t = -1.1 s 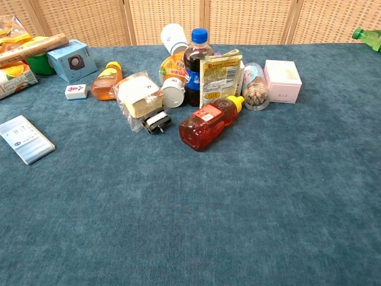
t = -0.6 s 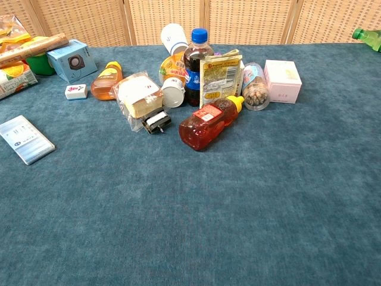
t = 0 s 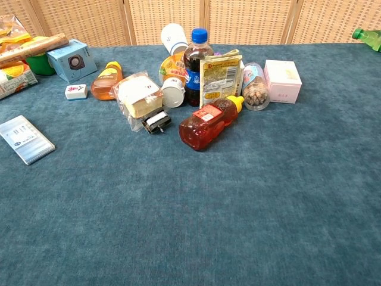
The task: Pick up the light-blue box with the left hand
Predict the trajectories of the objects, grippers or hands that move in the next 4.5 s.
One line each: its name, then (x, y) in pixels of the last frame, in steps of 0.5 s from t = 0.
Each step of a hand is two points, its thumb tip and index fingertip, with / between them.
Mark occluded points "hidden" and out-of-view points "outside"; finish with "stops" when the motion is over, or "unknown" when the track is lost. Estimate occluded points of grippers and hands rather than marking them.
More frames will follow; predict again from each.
light-blue translucent flat box: (26, 139) (26, 139) (26, 139) (26, 139) (23, 141) (18, 130) (12, 110) (17, 78) (17, 70) (19, 63)
left robot hand: outside (0, 126)/(36, 91) (0, 144)/(50, 105) (0, 157)/(57, 118) (2, 162)/(49, 132) (3, 146)/(36, 122) (0, 118)/(24, 97) (0, 82)/(18, 55) (0, 71)/(13, 39) (0, 63)/(11, 30)

